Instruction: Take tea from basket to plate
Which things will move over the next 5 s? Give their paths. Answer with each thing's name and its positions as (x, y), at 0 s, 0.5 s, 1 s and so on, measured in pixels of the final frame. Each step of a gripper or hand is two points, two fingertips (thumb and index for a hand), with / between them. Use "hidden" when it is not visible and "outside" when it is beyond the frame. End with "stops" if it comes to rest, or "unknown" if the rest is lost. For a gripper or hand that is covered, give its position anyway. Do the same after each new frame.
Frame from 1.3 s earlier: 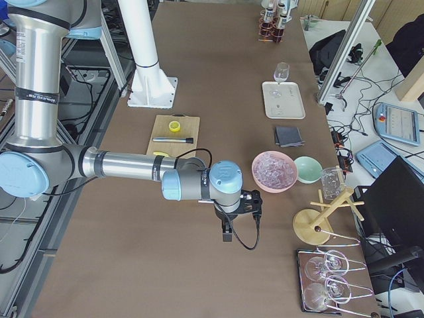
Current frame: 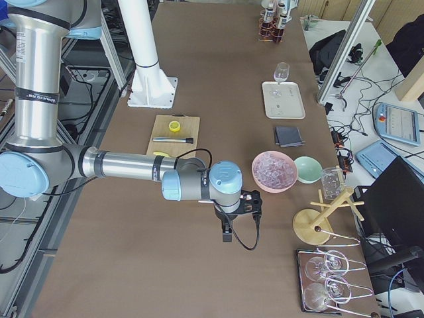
copper wire basket: (272, 25) (270, 23) (263, 22) (254, 20) (243, 27) (234, 39) (229, 52) (223, 63) (220, 71) (222, 76) (221, 78)
tea bottle with white cap: (279, 27) (277, 26) (270, 25) (262, 24) (252, 30) (244, 43) (239, 57) (233, 69) (230, 77) (229, 83) (229, 85)
tea bottle with white cap: (267, 21) (265, 19) (258, 17) (248, 15) (237, 22) (228, 36) (222, 50) (217, 61) (213, 67) (214, 73) (214, 75)
tea bottle with white cap: (279, 17) (277, 16) (270, 14) (261, 13) (251, 18) (242, 30) (237, 42) (231, 54) (228, 63) (228, 67) (228, 68)
robot's left gripper: outside outside outside outside outside (227, 9)/(230, 9) (221, 20)/(225, 21) (222, 35)/(226, 36) (224, 42)/(228, 43) (226, 49)/(230, 50) (227, 50)/(230, 51)
robot's right gripper: (227, 213)/(228, 237) (227, 212)/(228, 237) (229, 208)/(230, 232) (238, 173)/(243, 196) (242, 126)/(252, 144) (245, 84)/(258, 98) (251, 83)/(267, 93) (257, 86)/(275, 90) (253, 75)/(271, 76) (254, 76)/(272, 74) (248, 71)/(266, 70)

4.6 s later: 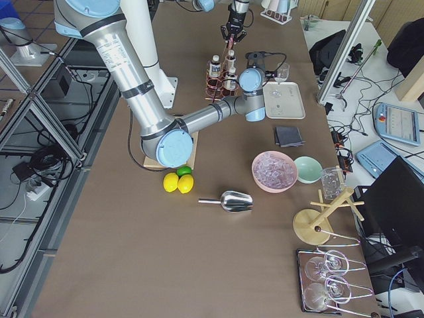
tea bottle with white cap: (229, 85) (228, 85) (227, 86) (226, 86) (226, 87) (226, 87) (227, 86) (232, 82) (243, 79) (260, 76) (277, 73)
robot's right gripper: (253, 76)/(271, 74) (243, 68)/(261, 67) (228, 65)/(245, 68) (221, 69)/(237, 73) (223, 70)/(237, 73) (224, 70)/(237, 73) (227, 71)/(235, 73) (232, 70)/(237, 71) (239, 61)/(245, 62) (248, 48)/(254, 50) (270, 48)/(276, 50)

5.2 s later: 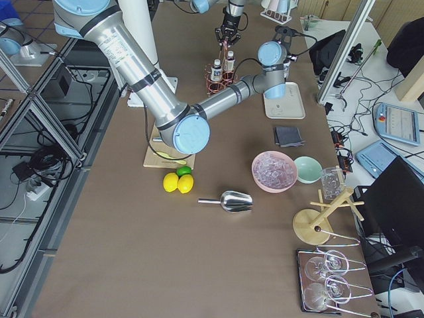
copper wire basket: (221, 77) (225, 75) (228, 73) (236, 61) (247, 43) (257, 32) (265, 30) (270, 27) (275, 25) (273, 27) (272, 28)
tea bottle with white cap: (283, 72) (287, 82) (291, 92) (290, 95) (286, 95) stops
tea bottle with white cap: (215, 77) (219, 74) (222, 71) (230, 58) (241, 39) (251, 28) (259, 26) (265, 24) (270, 23) (268, 24) (267, 25)
tea bottle with white cap: (229, 69) (232, 67) (236, 65) (244, 53) (254, 34) (264, 25) (272, 25) (278, 22) (283, 19) (280, 20) (277, 21)
robot's left gripper: (221, 53)/(225, 54) (221, 53)/(225, 53) (224, 46)/(228, 47) (234, 30)/(237, 30) (246, 11)/(250, 12) (259, 2)/(262, 2) (270, 3)/(273, 3) (278, 0)/(281, 0) outside outside outside
robot's right gripper: (280, 54)/(287, 56) (299, 71)/(305, 73) (295, 78)/(301, 80) (291, 79)/(297, 81) (287, 79)/(293, 81) (286, 78)/(291, 81) (282, 77)/(294, 83) (280, 76)/(295, 83) (285, 79)/(299, 86) (283, 84)/(297, 96) (282, 93)/(293, 108)

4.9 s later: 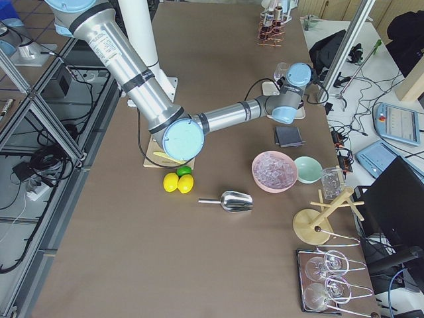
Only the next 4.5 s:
human hand: outside outside outside outside outside (417, 52)/(417, 57) (411, 57)/(410, 62) (404, 63)/(402, 67) (398, 68)/(396, 72) (398, 68)/(396, 72)
robot's left gripper: outside outside outside outside outside/(236, 4) (230, 6)/(233, 12) (232, 10)/(233, 16) (231, 10)/(232, 15) stops
robot's right gripper: (282, 91)/(293, 105) (278, 118)/(288, 135) (267, 155)/(275, 174) (249, 195)/(256, 217) (234, 219)/(239, 243) (232, 223)/(236, 247) (232, 224)/(236, 248) stops

